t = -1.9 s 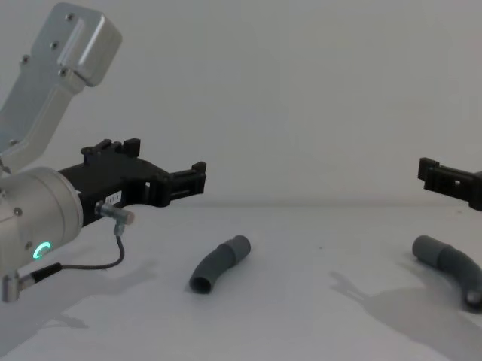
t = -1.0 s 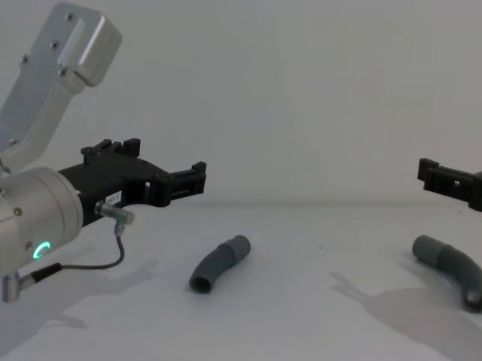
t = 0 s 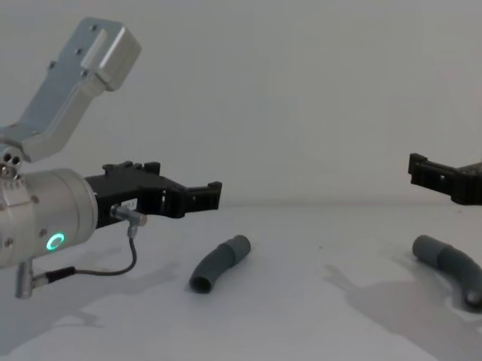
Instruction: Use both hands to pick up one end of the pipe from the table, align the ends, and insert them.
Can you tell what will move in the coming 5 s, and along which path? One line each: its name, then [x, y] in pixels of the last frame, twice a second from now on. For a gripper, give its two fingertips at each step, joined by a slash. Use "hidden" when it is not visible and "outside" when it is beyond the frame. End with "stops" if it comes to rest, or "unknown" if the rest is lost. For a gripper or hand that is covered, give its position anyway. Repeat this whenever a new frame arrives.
robot's left gripper: [158, 168]/[216, 190] [175, 189]/[229, 210] [181, 206]/[234, 225] [183, 227]/[235, 246] [186, 234]/[235, 255] [190, 242]/[240, 262] [194, 249]/[241, 267] [206, 255]/[231, 264] [209, 256]/[226, 263] stops
robot's right gripper: [413, 158]/outside [412, 158]/outside [411, 158]/outside [411, 157]/outside [411, 157]/outside [411, 157]/outside [411, 157]/outside [411, 157]/outside [415, 145]/outside [431, 164]/outside [435, 201]/outside

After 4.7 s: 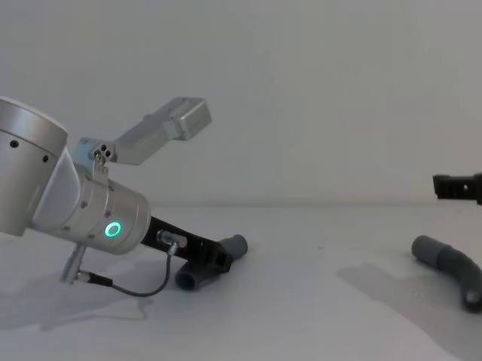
gray hose with white connector: [214, 260] [214, 260] [214, 260] [214, 260] [214, 260] [214, 260] [214, 260] [214, 260] [214, 260] [213, 254] [211, 239]
gray corrugated hose: [454, 268] [454, 268] [454, 268] [454, 268] [454, 268] [454, 268] [454, 268] [453, 268] [444, 271] [441, 267] [429, 257]
robot's left gripper: [209, 257]/[225, 263] [209, 257]/[225, 263] [209, 257]/[225, 263] [209, 257]/[225, 263] [209, 257]/[225, 263] [209, 257]/[225, 263] [209, 257]/[225, 263] [209, 257]/[225, 263] [209, 257]/[225, 263] [209, 257]/[225, 263] [205, 236]/[222, 243]
robot's right gripper: [437, 180]/outside [429, 213]/outside [420, 231]/outside [414, 247]/[479, 236] [411, 258]/[475, 247] [412, 263]/[476, 253] [413, 266]/[477, 256] [419, 267]/[469, 260] [435, 265]/[455, 262] [437, 265]/[453, 263] [421, 251]/[437, 249]

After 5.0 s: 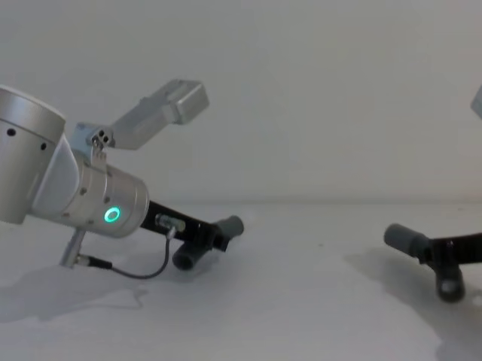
gray hose with white connector: [211, 239] [220, 212] [227, 194] [227, 207] [228, 212] [233, 212] [235, 211] [236, 211] [238, 217] [240, 223] [242, 224]
gray corrugated hose: [429, 257] [403, 226] [381, 200] [376, 198] [381, 202] [392, 211] [396, 215] [393, 221] [392, 223] [392, 223] [397, 228]
robot's left gripper: [205, 236]/[222, 243] [212, 194]/[229, 200] [226, 190]/[241, 198] [226, 205]/[240, 214] [228, 210]/[240, 220] [232, 211]/[244, 220] [233, 211]/[245, 220] [236, 210]/[247, 219] [237, 218]/[248, 227] [241, 224]/[252, 232] [242, 225]/[254, 234]
robot's right gripper: [421, 251]/[437, 249] [390, 209]/[404, 207] [371, 193]/[383, 190] [364, 190]/[372, 186] [369, 196]/[372, 190] [384, 208]/[383, 200] [390, 212]/[388, 203] [383, 219]/[381, 210] [383, 221]/[381, 212] [382, 221]/[380, 212] [388, 227]/[386, 218]

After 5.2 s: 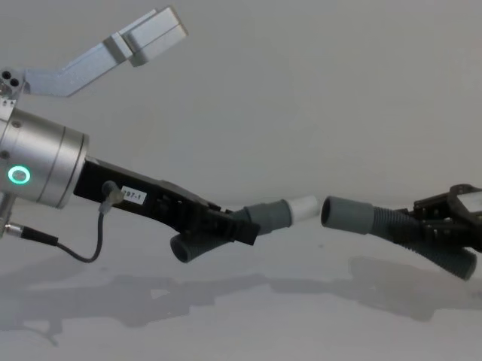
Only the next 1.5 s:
gray hose with white connector: [243, 224] [245, 226] [249, 228] [254, 229]
gray corrugated hose: [399, 230] [398, 229] [396, 226] [393, 222]
robot's left gripper: [243, 225]/[254, 234] [245, 226]/[255, 235] [248, 230]/[258, 238] [256, 228]/[266, 237]
robot's right gripper: [389, 229]/[387, 219] [389, 227]/[387, 218] [385, 220]/[382, 211] [380, 216]/[378, 207]

